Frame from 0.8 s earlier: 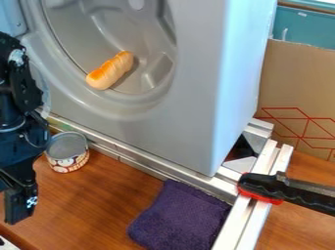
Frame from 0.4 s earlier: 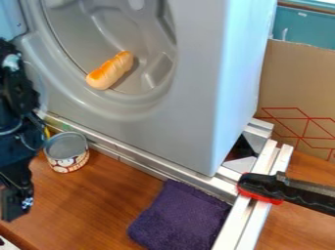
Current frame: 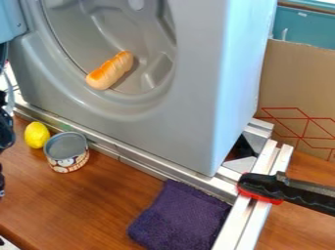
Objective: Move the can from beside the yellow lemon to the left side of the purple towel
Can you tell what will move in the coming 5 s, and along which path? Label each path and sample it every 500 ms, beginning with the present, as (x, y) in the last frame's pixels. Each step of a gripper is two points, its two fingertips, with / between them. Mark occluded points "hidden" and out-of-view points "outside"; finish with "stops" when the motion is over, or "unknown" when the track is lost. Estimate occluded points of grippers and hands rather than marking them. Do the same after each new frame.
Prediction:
small tin can: (67, 152) (67, 152) (67, 152) (67, 152) (67, 152) (67, 152) (68, 152) (90, 165) (111, 177) (128, 186) (128, 186)
black robot gripper: outside outside outside (2, 140)/(19, 150) (18, 128)/(48, 138) (21, 136)/(51, 143) (33, 138)/(63, 146) (58, 153)/(90, 162) (83, 168)/(118, 177) (98, 181)/(134, 192) (72, 186)/(106, 202)

